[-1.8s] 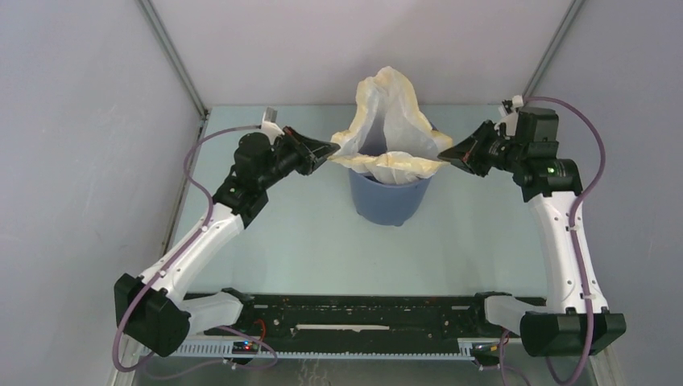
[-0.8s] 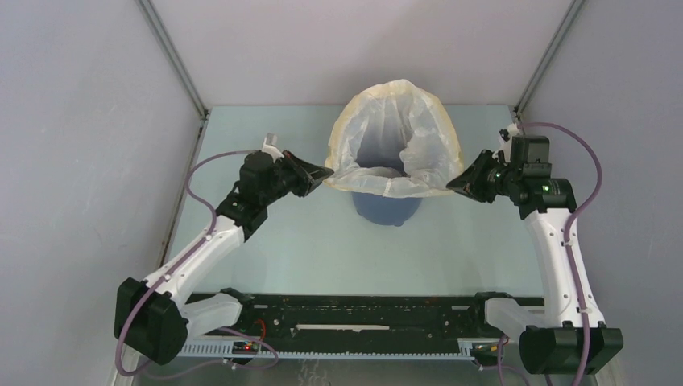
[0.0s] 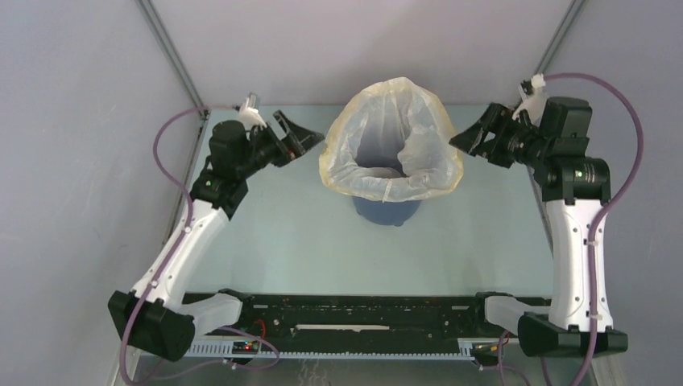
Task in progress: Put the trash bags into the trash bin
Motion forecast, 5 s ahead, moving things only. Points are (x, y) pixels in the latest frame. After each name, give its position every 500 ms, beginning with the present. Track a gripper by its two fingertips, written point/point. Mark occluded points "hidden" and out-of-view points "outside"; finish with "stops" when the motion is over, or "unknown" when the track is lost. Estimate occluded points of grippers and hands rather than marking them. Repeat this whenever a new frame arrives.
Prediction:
robot's left gripper: (304, 146)/(322, 136) (337, 124)/(346, 116) (340, 110)/(340, 110) (342, 106)/(345, 93) (357, 117)/(360, 113) (347, 111)/(347, 111) (349, 118)/(349, 118) (348, 95)/(348, 95) (346, 132)/(346, 132) (332, 143)/(337, 127) (330, 164)/(332, 153)
robot's right gripper: (451, 141)/(472, 149) (430, 105)/(437, 112) (439, 106)/(439, 106) (436, 111)/(436, 111) (437, 111)/(437, 111) (440, 107)/(440, 107) (439, 120)/(439, 120) (438, 114)/(438, 114) (435, 136)/(435, 136) (448, 133)/(451, 146) (453, 151)/(458, 166)

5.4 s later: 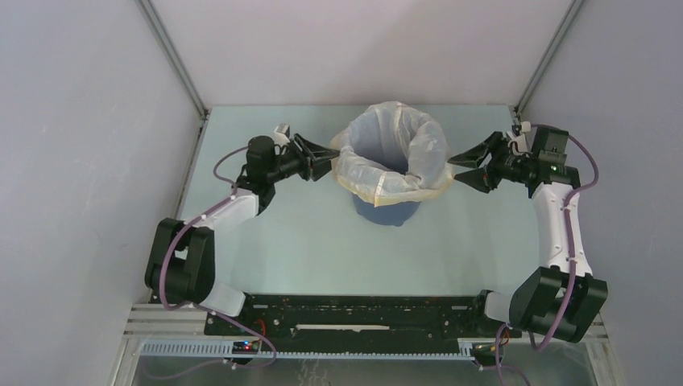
robot's left gripper: (338, 162)/(339, 153) (340, 168)/(340, 168) (344, 186)/(344, 186) (343, 187)/(343, 187) (336, 194)/(340, 189) (338, 187)/(343, 179) (344, 192)/(347, 185) (346, 194)/(351, 187) (348, 196)/(353, 188) stops
robot's right gripper: (449, 161)/(455, 176) (436, 180)/(440, 189) (434, 190)/(434, 190) (436, 191)/(436, 191) (451, 181)/(465, 191) (401, 123)/(422, 124) (376, 154)/(392, 154) (371, 147)/(392, 147) (376, 167)/(397, 166) (368, 183)/(390, 182) (369, 178)/(393, 177)

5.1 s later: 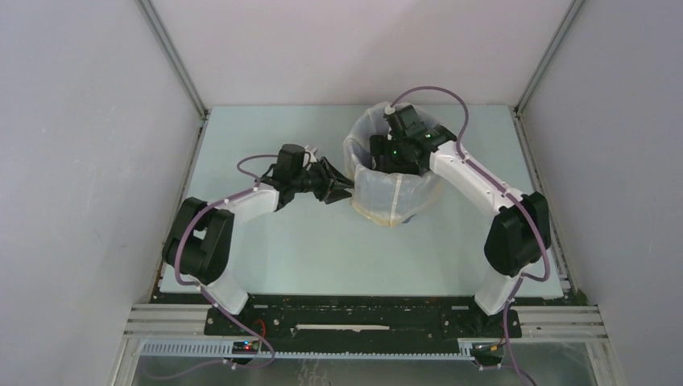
robot's left gripper: (352, 194)/(357, 186) (352, 195)/(357, 187) (354, 194)/(359, 186) (350, 197)/(357, 189) (322, 193)/(334, 184) (343, 185)/(349, 181) (356, 187)/(362, 181) (349, 187)/(360, 179) (308, 187)/(322, 174) (271, 98)/(288, 83) (146, 85)/(171, 78)
robot's right gripper: (371, 176)/(396, 175) (372, 197)/(395, 196) (369, 203)/(391, 202) (372, 202)/(395, 201) (374, 178)/(398, 177) (386, 155)/(412, 156) (386, 199)/(407, 195) (379, 196)/(395, 195) (386, 194)/(409, 190) (483, 133)/(513, 136) (575, 108)/(600, 124)

